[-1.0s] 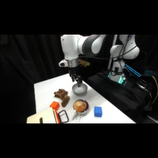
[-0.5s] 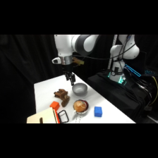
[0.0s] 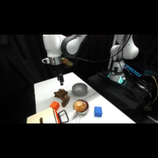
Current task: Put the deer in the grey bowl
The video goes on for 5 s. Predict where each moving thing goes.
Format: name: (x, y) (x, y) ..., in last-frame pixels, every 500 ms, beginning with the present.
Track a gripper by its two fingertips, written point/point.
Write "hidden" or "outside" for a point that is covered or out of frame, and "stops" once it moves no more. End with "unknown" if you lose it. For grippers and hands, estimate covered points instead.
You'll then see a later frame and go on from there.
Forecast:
brown plush deer: (63, 97) (63, 97) (63, 97) (62, 97) (61, 98) (61, 95) (64, 92) (72, 89) (79, 87) (78, 88) (79, 89)
black robot gripper: (59, 80)/(62, 85) (59, 87)/(60, 92) (59, 91)/(61, 96) (60, 94)/(62, 99) (60, 95)/(61, 98) (59, 92)/(60, 94) (63, 89)/(64, 91) (71, 86)/(71, 88) (78, 84)/(78, 86) (77, 86)/(78, 88) (77, 85)/(79, 90)

